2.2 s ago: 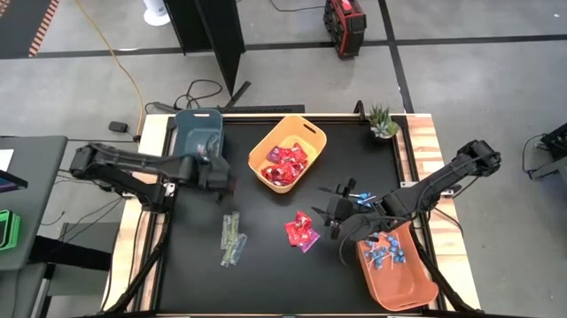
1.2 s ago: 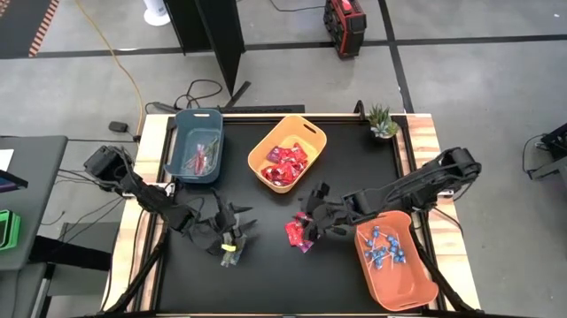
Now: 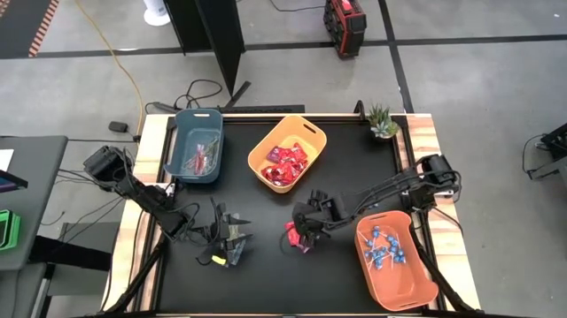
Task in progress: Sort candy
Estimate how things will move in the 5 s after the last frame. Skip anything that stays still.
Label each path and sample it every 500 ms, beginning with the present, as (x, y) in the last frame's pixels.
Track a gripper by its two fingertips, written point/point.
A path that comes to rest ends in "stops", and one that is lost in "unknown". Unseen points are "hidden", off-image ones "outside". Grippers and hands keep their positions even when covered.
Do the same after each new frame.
red candy packet: hidden hidden hidden (290, 228) (285, 229) (281, 224) (290, 213) (300, 178) (289, 171) (289, 166) (291, 161)
robot's right gripper: (299, 227)/(303, 211) (298, 228)/(302, 216) (293, 229)/(296, 219) (292, 226)/(293, 224) (285, 227)/(285, 227) (277, 226)/(277, 225) (292, 220)/(292, 220) (300, 174)/(300, 174) (288, 159)/(288, 159) (279, 155)/(280, 154) (284, 157)/(289, 152)

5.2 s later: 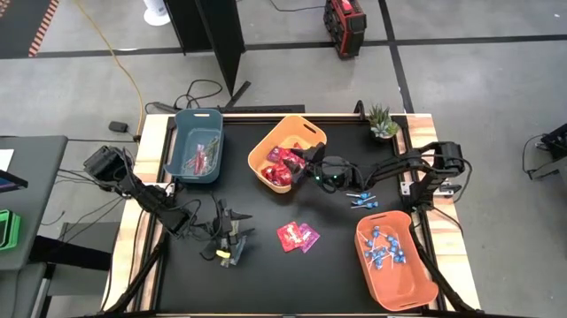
robot's left gripper: (252, 218)/(255, 229) (254, 213)/(257, 224) (257, 211)/(260, 221) (261, 212)/(263, 223) (260, 214)/(262, 225) (261, 211)/(263, 222) (263, 212)/(264, 223) (260, 219)/(262, 230) stops
robot's right gripper: (281, 160)/(290, 150) (286, 186)/(292, 168) (309, 217)/(311, 199) (299, 225)/(302, 207) (285, 238)/(286, 219) (284, 230)/(286, 212) (303, 233)/(305, 217) (346, 199)/(351, 184) (351, 201)/(353, 189) (350, 199)/(352, 189) (353, 188)/(353, 188)

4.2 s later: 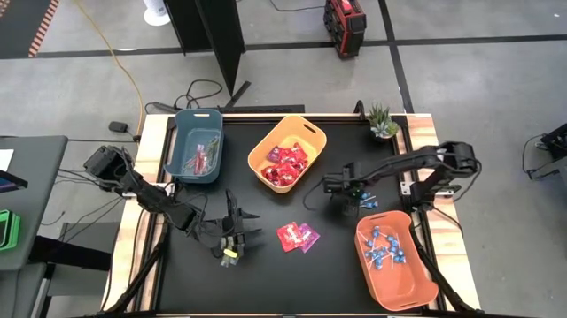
blue lollipop: (359, 195) hidden hidden hidden hidden (377, 240) hidden hidden hidden hidden hidden
robot's left gripper: (260, 219)/(261, 230) (259, 219)/(260, 230) (259, 218)/(260, 229) (259, 217)/(261, 228) (261, 212)/(262, 223) (263, 226)/(262, 237) (261, 223)/(260, 234) (268, 225)/(265, 236) (277, 230)/(273, 240) (282, 236)/(278, 246) (291, 237)/(288, 247)
robot's right gripper: (351, 200)/(353, 189) (351, 197)/(352, 191) (354, 180)/(354, 180) (365, 209)/(365, 209) (389, 237)/(391, 235) (366, 242)/(374, 227) (330, 236)/(337, 217) (314, 262)/(314, 240) (314, 260)/(314, 239) (313, 256)/(313, 235) (312, 254)/(313, 233)

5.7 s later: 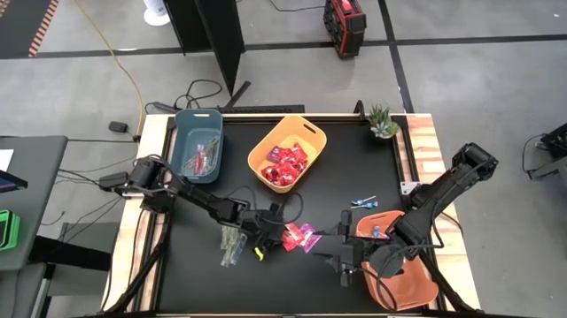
red candy packet: (291, 237) (292, 236) (292, 235) (291, 224) (288, 200) (283, 151) (280, 154) stops
robot's left gripper: (288, 233)/(284, 243) (285, 232)/(281, 241) (285, 229)/(282, 238) (283, 233)/(283, 234) (282, 203)/(282, 203) (278, 153)/(279, 155) (269, 150)/(273, 166) (228, 178)/(231, 191) (219, 220)/(217, 230) (228, 226)/(221, 238) (229, 228)/(224, 237)
robot's right gripper: (313, 254)/(313, 233) (312, 254)/(313, 233) (312, 254)/(313, 233) (312, 254)/(313, 233) (312, 254)/(312, 233) (311, 253)/(312, 232) (311, 252)/(312, 231) (305, 238)/(308, 217) stops

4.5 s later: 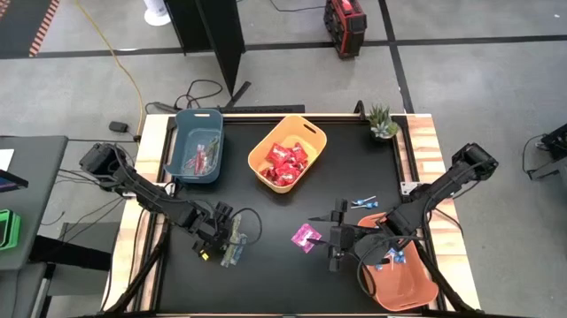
robot's left gripper: (228, 226)/(221, 238) (229, 228)/(224, 237) (231, 232)/(222, 240) (224, 236)/(224, 236) (228, 232)/(228, 232) (226, 187)/(226, 187) (197, 151)/(197, 152) (190, 145)/(199, 156) (239, 184)/(243, 198) (243, 213)/(244, 226) (242, 214)/(243, 227)
robot's right gripper: (306, 239)/(309, 219) (306, 239)/(309, 219) (307, 240)/(309, 220) (307, 241)/(309, 221) (307, 241)/(309, 221) (307, 241)/(309, 221) (307, 241)/(309, 221) (307, 241)/(309, 221) (303, 229)/(306, 209) (322, 204)/(328, 189) (346, 205)/(353, 192)

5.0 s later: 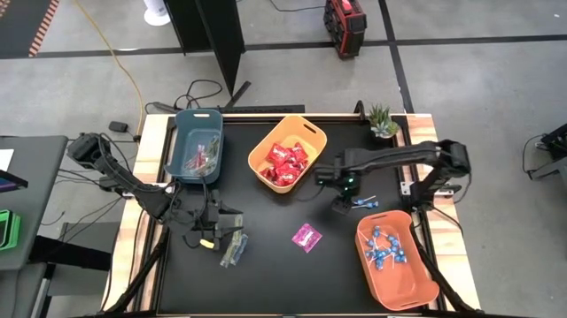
blue lollipop: (365, 206) (365, 206) (365, 206) (365, 206) (365, 206) (366, 206) (368, 206) (359, 212) (354, 212) stops
robot's right gripper: (346, 205)/(353, 192) (328, 220)/(332, 206) (313, 240)/(313, 225) (316, 231)/(317, 215) (350, 208)/(355, 193) (354, 210)/(358, 196) (358, 205)/(360, 197) (355, 200)/(355, 200) (340, 193)/(340, 193) (361, 217)/(361, 217) (389, 239)/(394, 235)

